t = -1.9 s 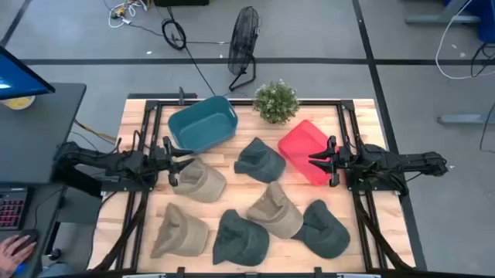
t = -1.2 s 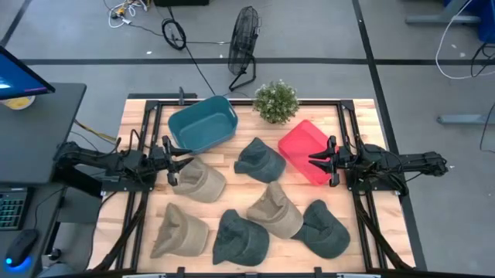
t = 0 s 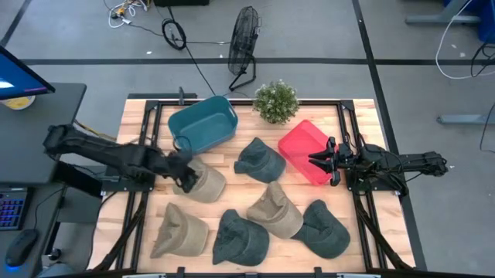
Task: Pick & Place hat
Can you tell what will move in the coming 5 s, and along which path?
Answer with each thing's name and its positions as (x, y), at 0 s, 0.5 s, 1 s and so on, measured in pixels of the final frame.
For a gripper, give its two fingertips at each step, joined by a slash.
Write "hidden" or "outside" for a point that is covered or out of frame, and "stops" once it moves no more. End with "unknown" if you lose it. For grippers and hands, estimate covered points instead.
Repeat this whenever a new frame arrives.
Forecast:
beige cap: (199, 181) (199, 181) (204, 180) (214, 156) (210, 142) (202, 132) (196, 124) (201, 130) stops
robot's left gripper: (196, 173)/(199, 178) (199, 179)/(203, 183) (206, 183)/(206, 183) (214, 162)/(214, 162) (206, 120)/(207, 120) (204, 119)/(204, 119) (200, 125)/(201, 125) (209, 120)/(213, 121) (222, 125)/(225, 130) (218, 130)/(221, 135) (217, 137)/(219, 143)
robot's right gripper: (309, 160)/(309, 156) (309, 160)/(309, 156) (309, 160)/(309, 156) (309, 160)/(309, 156) (309, 160)/(309, 156) (309, 160)/(309, 156) (309, 160)/(309, 156) (309, 160)/(309, 156) (312, 160)/(311, 156) (309, 162)/(307, 156) (288, 176)/(286, 169)

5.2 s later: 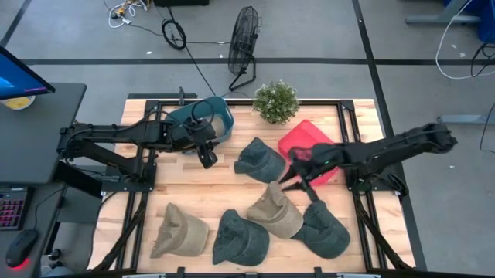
beige cap: (276, 212) (275, 210) (274, 209) (270, 203) (255, 182) (253, 171) (250, 161) (242, 149) (214, 132) (194, 125) (199, 127)
robot's left gripper: (217, 137)/(219, 142) (217, 137)/(219, 142) (217, 138)/(220, 142) (222, 149)/(224, 154) (228, 159)/(228, 165) (240, 159)/(239, 167) (242, 160)/(241, 172) (240, 162)/(240, 162) (215, 135)/(215, 136) (201, 123)/(201, 123) (207, 125)/(208, 126)
robot's right gripper: (282, 193)/(278, 186) (284, 220)/(280, 214) (282, 218)/(275, 209) (275, 211)/(275, 211) (256, 181)/(256, 181) (249, 167)/(248, 167) (246, 166)/(246, 166) (250, 164)/(247, 158) (258, 164)/(255, 154) (261, 166)/(259, 157) (261, 170)/(258, 160)

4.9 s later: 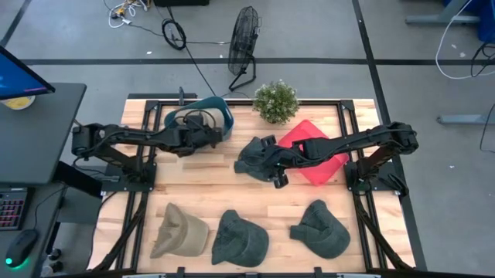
beige cap: (180, 233) (180, 233) (180, 233) (180, 233) (180, 233) (180, 233) (185, 232) (203, 200) (211, 162) (212, 136) (198, 119)
robot's left gripper: (207, 124)/(208, 125) (208, 118)/(214, 119) (207, 140)/(211, 145) (187, 203)/(191, 208) (171, 225)/(176, 230) (174, 229)/(182, 235) (185, 232)/(185, 232) (206, 197)/(206, 197) (213, 168)/(213, 168) (215, 138)/(215, 138) (202, 117)/(202, 117)
robot's right gripper: (261, 169)/(258, 159) (261, 170)/(258, 161) (261, 173)/(258, 164) (261, 174)/(258, 164) (261, 175)/(258, 166) (262, 180)/(257, 171) (262, 180)/(257, 171) (262, 180)/(257, 171) (266, 185)/(261, 176) (270, 193)/(264, 183) (270, 193)/(264, 183)

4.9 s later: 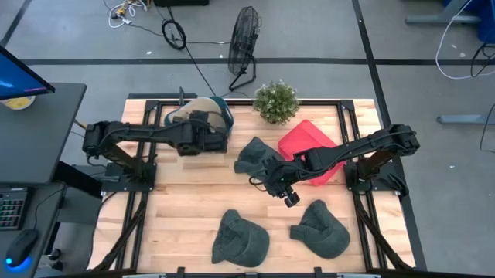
beige cap: (198, 118) (200, 123) (202, 129) (204, 130) stops
dark green cap: (260, 161) (260, 161) (260, 161) (260, 161) (260, 161) (260, 161) (261, 161) (269, 160) (297, 147) (308, 143) (306, 148)
robot's left gripper: (202, 119)/(203, 119) (206, 124)/(207, 124) (204, 130)/(205, 131) (205, 130)/(206, 131) (203, 128)/(209, 132) (213, 123)/(219, 128) stops
robot's right gripper: (270, 193)/(264, 183) (270, 193)/(264, 183) (270, 193)/(264, 183) (273, 194)/(267, 185) (278, 183)/(273, 174) (258, 172)/(255, 163) (259, 167)/(257, 160) (262, 169)/(262, 169) (294, 150)/(294, 150) (306, 147)/(306, 147) (304, 157)/(304, 157)

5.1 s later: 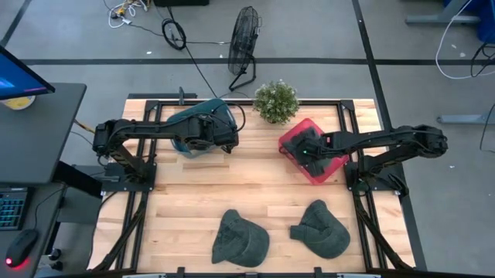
dark green cap: (322, 230) (322, 230) (322, 230) (321, 230) (317, 221) (311, 184) (313, 147) stops
robot's left gripper: (216, 123)/(221, 128) (216, 123)/(221, 128) (216, 123)/(221, 128) (218, 123)/(224, 127) (218, 123)/(224, 128) (218, 123)/(224, 128) (218, 123)/(224, 128) (218, 123)/(224, 128) (219, 127)/(224, 132) (227, 163)/(231, 169) (226, 204)/(230, 211)
robot's right gripper: (302, 155)/(302, 154) (296, 157)/(295, 149) (308, 223)/(303, 214) (322, 242)/(318, 232) (322, 236)/(322, 235) (316, 194)/(316, 194) (318, 155)/(318, 155) (317, 157)/(317, 155) (315, 162)/(313, 155) (300, 173)/(299, 165) (297, 175)/(296, 167)

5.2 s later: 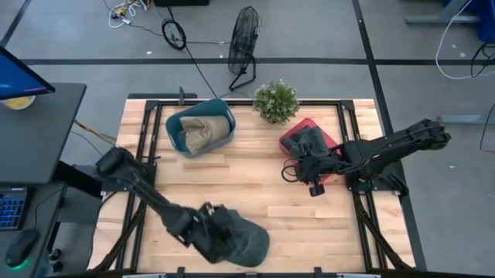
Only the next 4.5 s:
dark green cap: (241, 240) (242, 238) (244, 236) (251, 230) (276, 213) (276, 205) (277, 200) (309, 177) (319, 157) (316, 157)
robot's left gripper: (230, 223)/(234, 229) (240, 240)/(243, 246) (239, 239)/(245, 249) (253, 237)/(254, 238) (272, 221)/(272, 221) (271, 218)/(271, 219) (272, 213)/(272, 217) (270, 193)/(273, 201) stops
robot's right gripper: (296, 175)/(294, 167) (293, 183)/(291, 175) (291, 196)/(287, 188) (287, 212)/(282, 205) (277, 225)/(269, 215) (276, 216)/(271, 207) (281, 210)/(281, 210) (317, 194)/(316, 193) (332, 165)/(331, 165) (324, 167)/(323, 166)

